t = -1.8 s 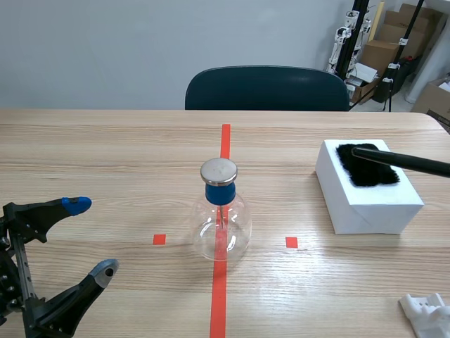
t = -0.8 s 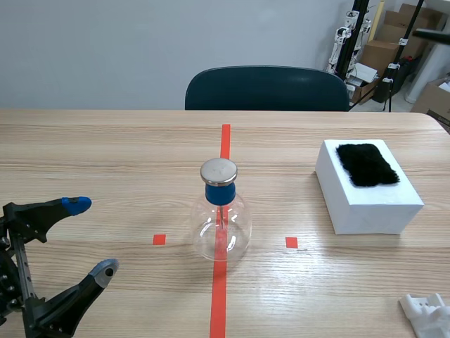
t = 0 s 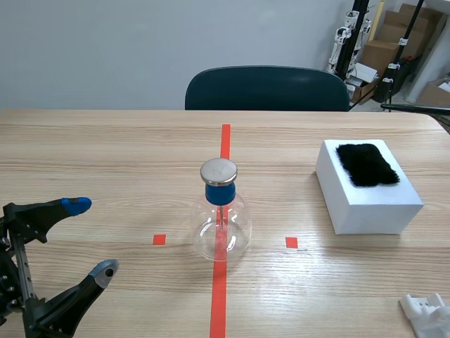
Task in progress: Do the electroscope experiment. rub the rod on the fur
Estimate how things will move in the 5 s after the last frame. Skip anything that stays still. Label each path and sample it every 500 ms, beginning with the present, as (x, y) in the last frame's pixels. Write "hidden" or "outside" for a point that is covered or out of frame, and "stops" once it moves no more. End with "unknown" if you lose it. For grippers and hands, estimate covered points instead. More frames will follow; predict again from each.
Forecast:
black rubber rod: (418, 109) (419, 130) (415, 145) (412, 158) (406, 160) (407, 161) (410, 158) (408, 158) stops

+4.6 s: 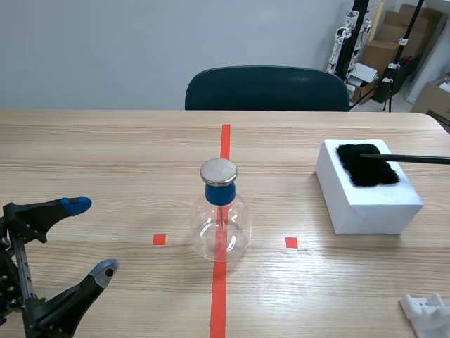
black rubber rod: (408, 158) (405, 160) (406, 161) (410, 158) (410, 135) (407, 102) (399, 117) (388, 165) (380, 203) stops

